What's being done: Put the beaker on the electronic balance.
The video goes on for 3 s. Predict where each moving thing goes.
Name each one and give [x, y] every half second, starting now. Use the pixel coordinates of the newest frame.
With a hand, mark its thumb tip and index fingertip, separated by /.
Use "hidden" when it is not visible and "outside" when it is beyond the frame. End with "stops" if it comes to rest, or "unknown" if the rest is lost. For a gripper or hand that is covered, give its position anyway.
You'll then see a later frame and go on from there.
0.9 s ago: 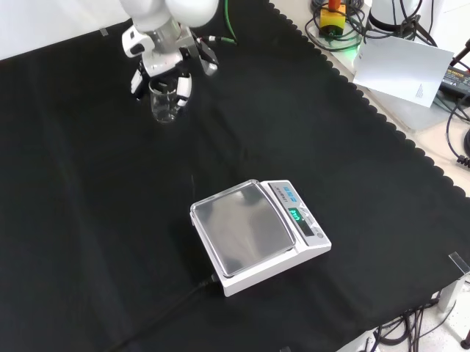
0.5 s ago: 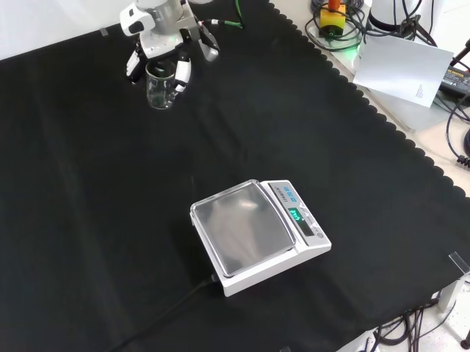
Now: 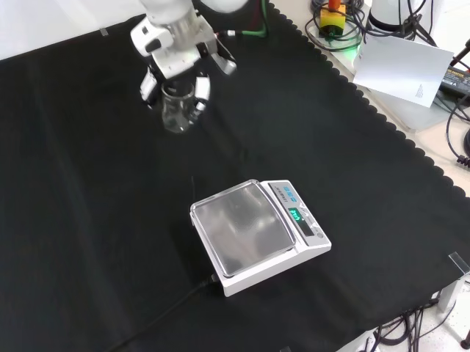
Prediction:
clear glass beaker: [178, 107] [207, 146] [237, 185] [243, 193] [245, 195] stops
five-fingered robot hand: [192, 120]/[154, 104] [225, 157]/[186, 150] [259, 194]/[218, 197] [265, 200]/[226, 205] [267, 202]/[228, 208] [269, 201]/[223, 216] [278, 194]/[206, 215]

